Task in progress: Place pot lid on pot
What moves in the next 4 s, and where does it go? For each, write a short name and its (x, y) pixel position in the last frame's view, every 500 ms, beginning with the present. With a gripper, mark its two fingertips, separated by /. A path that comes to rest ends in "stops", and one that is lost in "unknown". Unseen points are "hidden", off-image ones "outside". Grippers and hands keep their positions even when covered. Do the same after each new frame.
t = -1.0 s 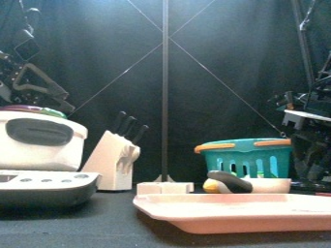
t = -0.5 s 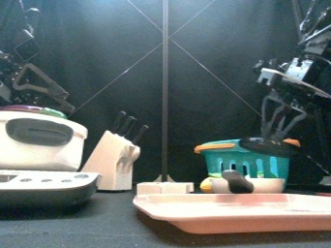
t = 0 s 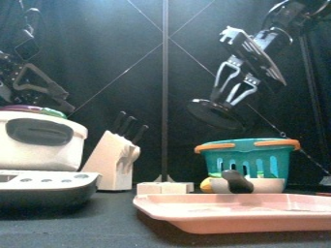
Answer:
black pot lid: (216, 115) (170, 94) (92, 82) (44, 86) (34, 95) (32, 103) (30, 111) (27, 112) (23, 108)
left gripper: (73, 110)/(68, 96) (72, 111)/(67, 97) (72, 112)/(65, 99) (71, 113)/(64, 100) (69, 115)/(62, 102) (67, 116)/(60, 103) (66, 118)/(58, 105) (64, 118)/(57, 106) (61, 119)/(54, 106)
right gripper: (213, 101)/(226, 107) (170, 81)/(184, 86) (91, 66)/(110, 73) (45, 72)/(65, 77) (37, 81)/(57, 86) (36, 91)/(56, 95) (35, 100)/(56, 103) (34, 103)/(55, 106) (24, 99)/(58, 106)

